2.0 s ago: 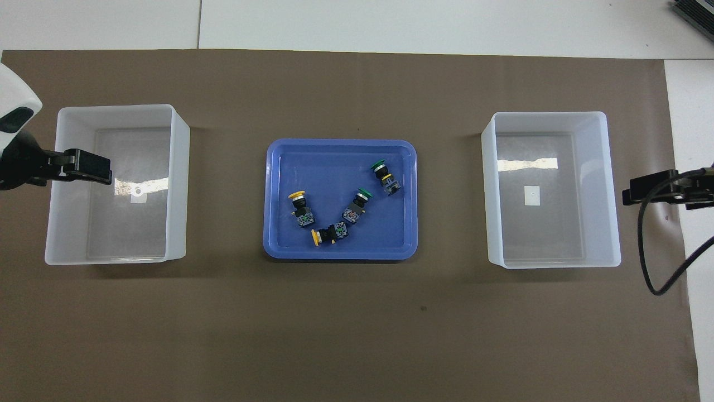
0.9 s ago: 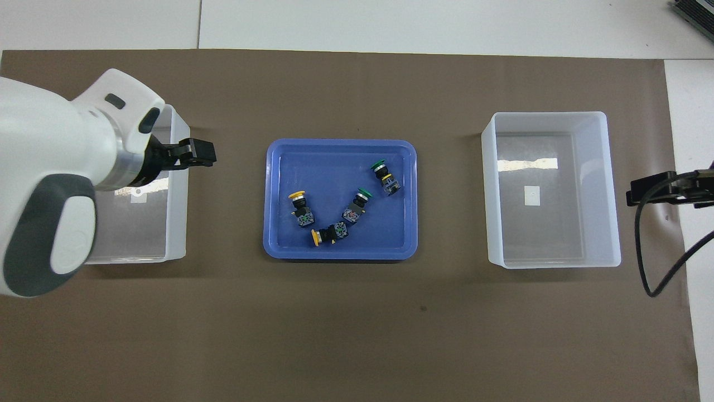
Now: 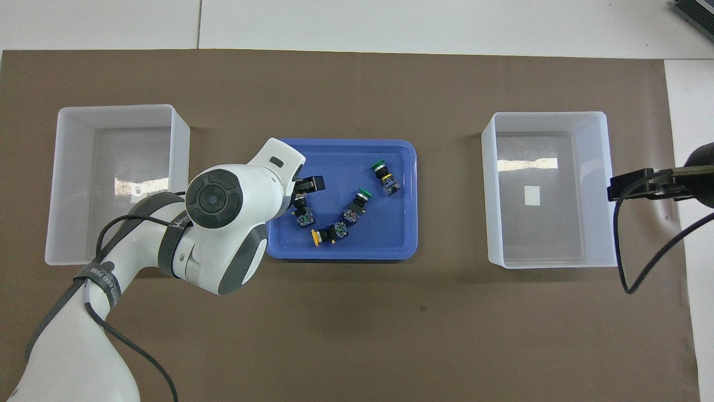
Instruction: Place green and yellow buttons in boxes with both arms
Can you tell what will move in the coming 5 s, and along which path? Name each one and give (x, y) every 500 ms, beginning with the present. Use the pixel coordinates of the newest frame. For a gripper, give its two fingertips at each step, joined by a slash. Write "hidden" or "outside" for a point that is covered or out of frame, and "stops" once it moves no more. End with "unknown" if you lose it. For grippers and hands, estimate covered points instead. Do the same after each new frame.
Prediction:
yellow push button: (301, 208) (301, 208) (301, 208) (298, 199) (267, 179) (172, 157) (140, 172) (147, 191) (151, 193) hidden hidden
green push button: (386, 178) (386, 178) (386, 178) (386, 178) (386, 178) (386, 178) (385, 175) (426, 151) (513, 140) (543, 155) (546, 163)
robot's left gripper: (312, 184)/(273, 193) (322, 204)/(284, 212) (319, 207)/(286, 214) (312, 201)/(296, 206) (283, 167)/(266, 173) (179, 147)/(159, 151) (140, 169)/(120, 171) (160, 186)/(124, 188) (148, 159)/(102, 164) (230, 158)/(189, 181) (275, 161)/(254, 201)
robot's right gripper: (675, 193)/(613, 194) (611, 179)/(556, 185) (500, 165)/(455, 172) (429, 161)/(388, 170) (405, 172)/(370, 190) (401, 175)/(374, 194) (392, 181)/(381, 189) (427, 156)/(413, 162) (528, 147)/(513, 150) (554, 164)/(541, 167) (555, 170)/(542, 172)

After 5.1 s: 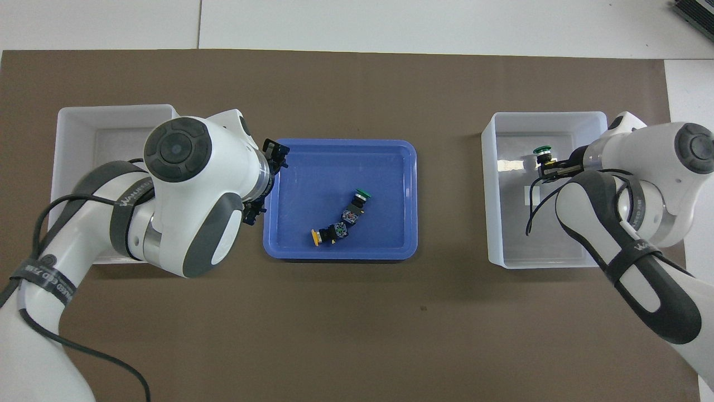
yellow push button: (329, 233) (329, 233) (329, 233) (329, 233) (329, 233) (330, 234) (296, 192) (205, 142) (115, 153) (89, 178) (101, 195)
green push button: (357, 205) (357, 205) (357, 205) (357, 205) (357, 205) (357, 203) (357, 203) (357, 203) (357, 203) (367, 192) (406, 176)
robot's left gripper: (281, 165)/(262, 205) (304, 196)/(303, 239) (318, 210)/(322, 251) (323, 207)/(328, 245) (326, 209)/(330, 245) (333, 225)/(334, 233) (298, 184)/(299, 190) (205, 135)/(204, 143) (119, 147)/(114, 152) (90, 177)/(83, 179) (124, 198)/(117, 199)
robot's right gripper: (554, 170)/(541, 172) (574, 162)/(536, 167) (549, 172)/(507, 169) (488, 192)/(447, 179) (459, 204)/(419, 187) (426, 208)/(391, 184) (395, 211)/(366, 183) (372, 224)/(343, 199) (362, 220)/(345, 205) (363, 213)/(350, 202) (466, 191)/(447, 187)

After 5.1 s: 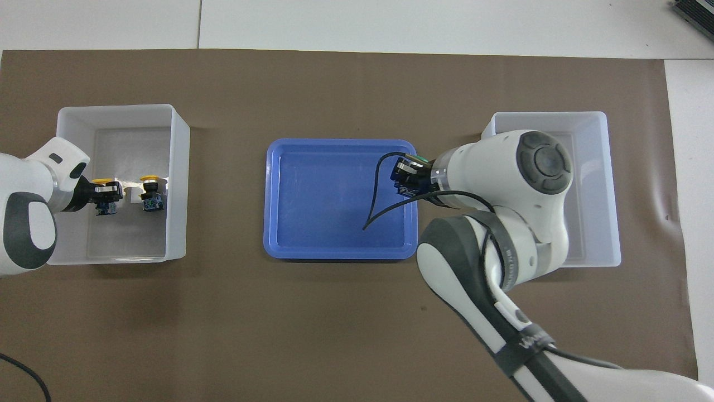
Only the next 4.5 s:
green push button: (412, 174) (524, 190) (529, 202) stops
robot's left gripper: (124, 196)/(118, 197) (124, 181)/(91, 185) (96, 164)/(46, 166) (83, 181)/(24, 181) (96, 201)/(34, 202) (92, 203)/(30, 204) (65, 185)/(1, 188) (67, 157)/(5, 160) (72, 154)/(11, 157) (58, 169)/outside
robot's right gripper: (481, 191)/(461, 188) (540, 202)/(523, 206) (540, 213)/(523, 217) (546, 209)/(522, 214) (575, 182)/(535, 189) (619, 180)/(568, 181) (680, 184)/(618, 182) (690, 188)/(627, 186) stops

